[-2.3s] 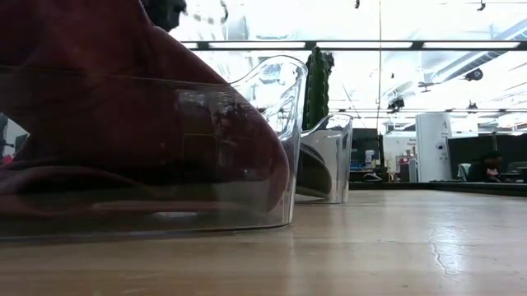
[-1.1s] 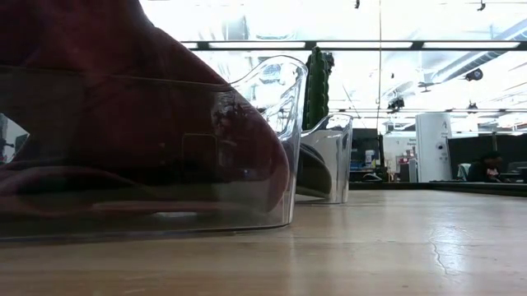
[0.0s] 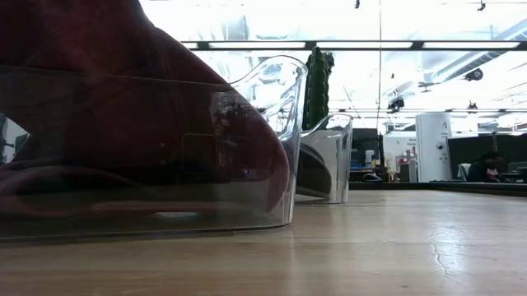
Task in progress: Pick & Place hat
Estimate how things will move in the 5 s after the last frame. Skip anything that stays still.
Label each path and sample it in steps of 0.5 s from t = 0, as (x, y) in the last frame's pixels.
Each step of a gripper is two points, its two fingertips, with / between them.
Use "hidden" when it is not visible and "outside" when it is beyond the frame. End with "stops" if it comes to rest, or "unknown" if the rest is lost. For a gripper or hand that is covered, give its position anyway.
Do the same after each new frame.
robot's left gripper: (93, 162)/(101, 163) (112, 138)/(113, 138) (127, 81)/(128, 81) (146, 23)/(147, 23) outside outside outside outside outside outside outside

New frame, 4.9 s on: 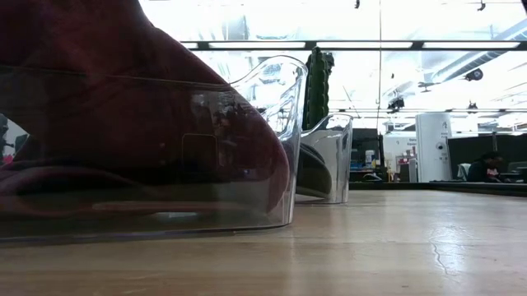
maroon hat: (119, 115) (119, 115) (126, 114) (132, 114) stops
clear plastic bin: (148, 153) (148, 153) (153, 153) (157, 153) stops
robot's left gripper: outside outside outside outside outside outside outside (185, 17)/(185, 17) (156, 10)/(156, 10) (146, 35)/(146, 35) (141, 56)/(141, 55)
robot's right gripper: outside outside (172, 51)/(172, 52) (176, 82)/(184, 91) (205, 27)/(230, 67) outside outside (326, 16)/(326, 16) (380, 44)/(380, 44) (399, 34)/(399, 34) (418, 76)/(418, 76)

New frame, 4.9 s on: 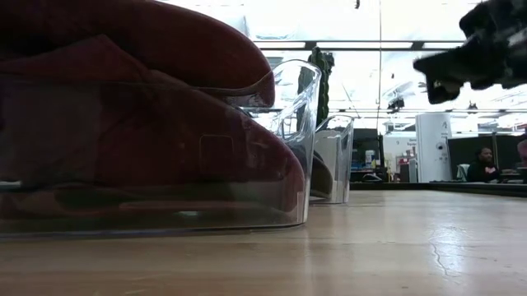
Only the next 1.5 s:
robot's left gripper: (141, 50)/(141, 50) (138, 83)/(138, 83) stops
robot's right gripper: (414, 61)/(414, 61) (433, 125)/(433, 125) stops

